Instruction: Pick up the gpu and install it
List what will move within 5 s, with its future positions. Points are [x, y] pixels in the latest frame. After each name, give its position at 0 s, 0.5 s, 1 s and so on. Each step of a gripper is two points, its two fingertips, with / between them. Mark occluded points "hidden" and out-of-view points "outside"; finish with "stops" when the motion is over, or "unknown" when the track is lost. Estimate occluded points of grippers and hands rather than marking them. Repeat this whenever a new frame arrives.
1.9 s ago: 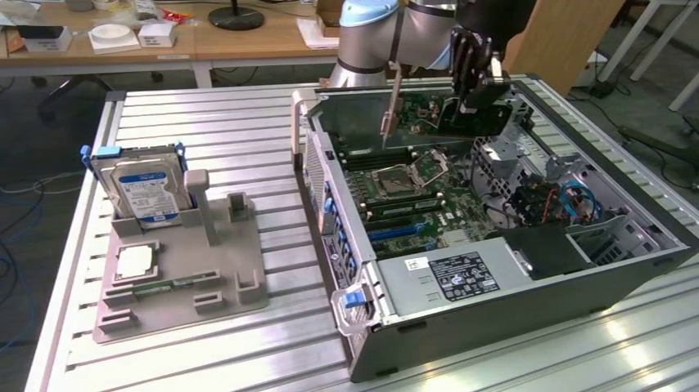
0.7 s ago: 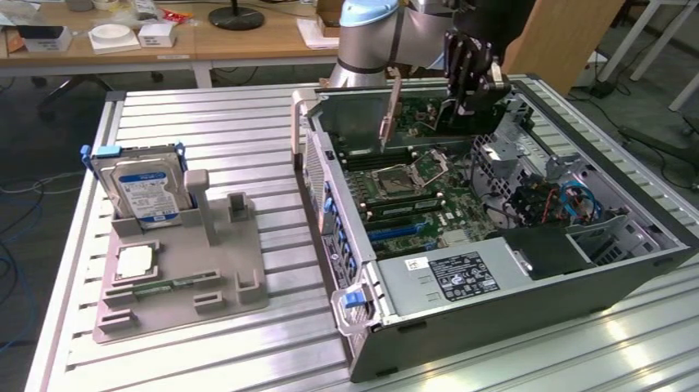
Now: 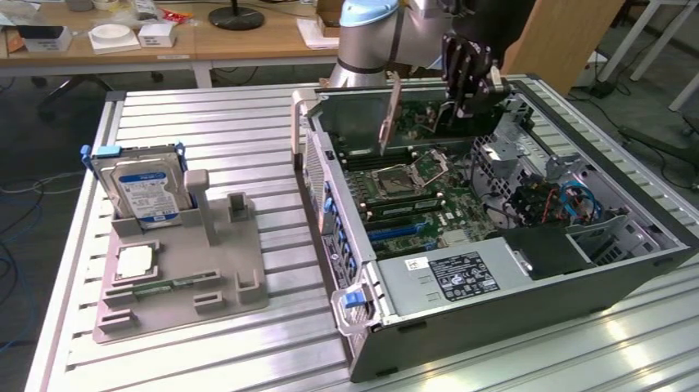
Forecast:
graphics card with metal bracket: [443, 118] [443, 121] [442, 125] [441, 127] [440, 131] [439, 133] [438, 136] [436, 140] [435, 144] [433, 148] [432, 150]
gripper: [450, 121]/[454, 129] [449, 124]/[453, 132] [447, 127]/[452, 135] [446, 130]/[451, 138] [445, 133]/[450, 141] [445, 134]/[449, 143] [443, 137]/[448, 146] [442, 142]/[447, 150] [441, 146]/[445, 154] [439, 149]/[444, 158] [439, 152]/[443, 160]

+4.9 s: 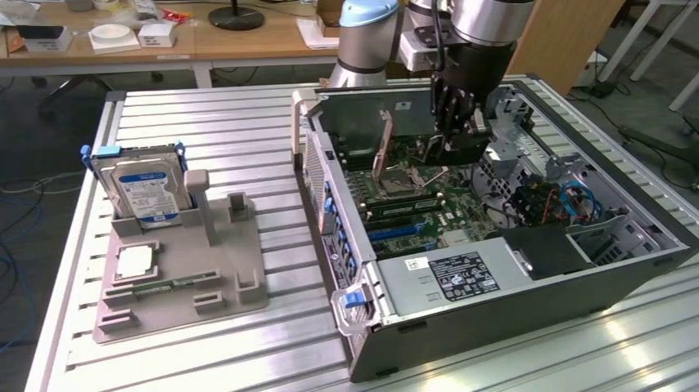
graphics card with metal bracket: [433, 150] [430, 151] [428, 153] [426, 156] [425, 160] [422, 163] [420, 165] [418, 167] [416, 170] stops
gripper: [439, 152]/[443, 160] [437, 152]/[441, 161] [432, 154]/[436, 163] [431, 156]/[435, 164] [430, 160]/[435, 169] [427, 163]/[432, 172] [424, 166]/[429, 174] [425, 169]/[430, 177] [423, 170]/[427, 179] [420, 172]/[424, 180] [418, 174]/[422, 182]

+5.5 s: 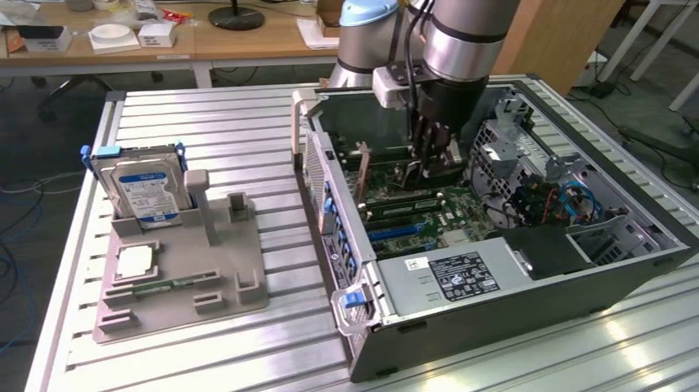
graphics card with metal bracket: [411, 176] [411, 178] [412, 180] [411, 183] [410, 185] [410, 187] [411, 189] [411, 191] [411, 194] stops
gripper: [417, 176]/[422, 185] [418, 179]/[422, 187] [417, 181]/[422, 190] [414, 182]/[419, 191] [415, 184]/[420, 193] [416, 187]/[421, 196] [416, 189]/[421, 198] [416, 191]/[421, 200] [416, 193]/[420, 202] [414, 196]/[419, 205] [412, 198]/[416, 207]

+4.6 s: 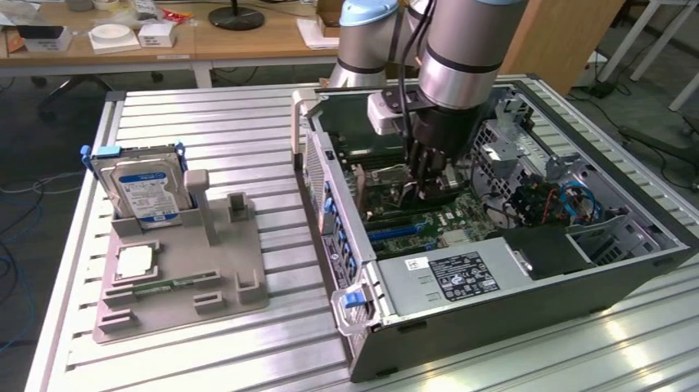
graphics card with metal bracket: [410, 196] [408, 198] [406, 200] [405, 201] [403, 203] [402, 205] stops
gripper: [414, 196]/[418, 205] [412, 198]/[416, 207] [411, 200]/[416, 209] [410, 202]/[414, 211] [408, 203]/[412, 212] [407, 205]/[411, 213] stops

